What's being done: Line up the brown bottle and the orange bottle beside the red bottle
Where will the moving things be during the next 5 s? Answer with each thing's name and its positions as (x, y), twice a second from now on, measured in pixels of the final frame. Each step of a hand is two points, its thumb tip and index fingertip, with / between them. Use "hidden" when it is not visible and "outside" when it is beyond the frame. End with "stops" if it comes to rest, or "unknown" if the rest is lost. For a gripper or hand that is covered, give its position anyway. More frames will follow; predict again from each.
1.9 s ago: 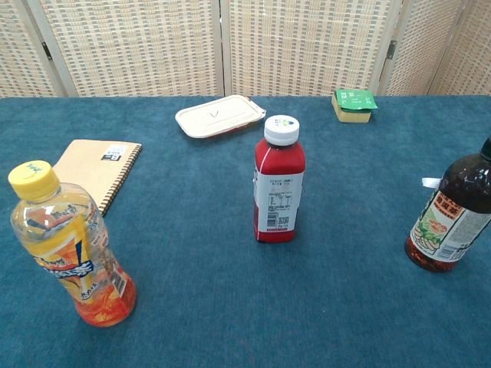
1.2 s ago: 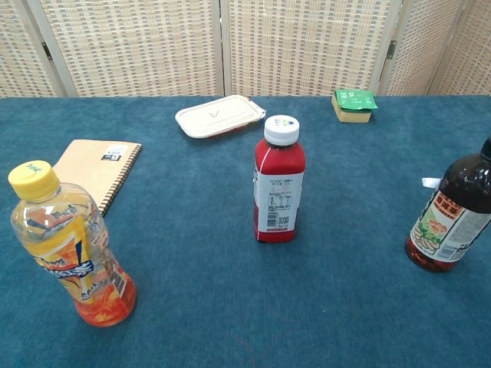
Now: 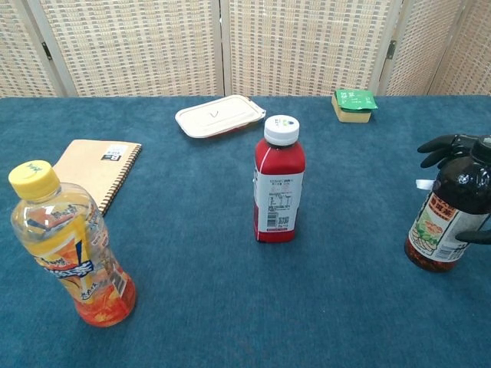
brown bottle with black cap: (453, 208) (446, 197) (418, 166) (394, 158) (376, 170) (365, 176) (363, 180) (365, 182) stops
right robot hand: (456, 237)/(419, 150) (445, 222)/(426, 170) (413, 193)/(396, 141) (387, 183)/(372, 134) (369, 193)/(355, 146) (359, 198)/(344, 151) (357, 204)/(340, 156) (362, 208)/(336, 126) (390, 188)/(357, 85) (472, 138)/(436, 32) outside

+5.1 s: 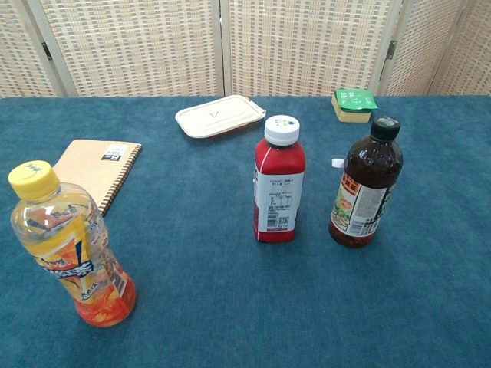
orange bottle with yellow cap: (72, 245) (72, 245) (72, 245) (72, 245) (72, 245) (73, 245) (76, 237) (86, 205) (114, 155) (152, 140) (174, 148)
left robot hand: outside outside (0, 261)/(27, 163) (10, 272)/(67, 175) (36, 276)/(103, 185) (67, 263)/(114, 196) (78, 251)/(101, 204) (94, 218)/(112, 171) (127, 167)/(138, 119) (167, 151)/(173, 97) (191, 158)/(194, 105)

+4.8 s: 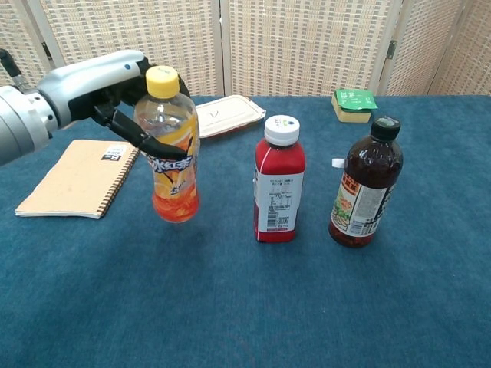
orange bottle with yellow cap: (169, 144) (182, 153) (186, 161) (183, 167) (181, 169) (189, 162) (193, 169) (189, 168) stops
left robot hand: (186, 155)/(189, 102) (199, 163)/(202, 110) (203, 169)/(203, 119) (200, 175)/(201, 127) (197, 177)/(198, 129) (206, 169)/(206, 120) (209, 174)/(208, 127) (200, 177)/(208, 113) (187, 177)/(201, 101) (144, 171)/(162, 93) (50, 169)/(73, 86)

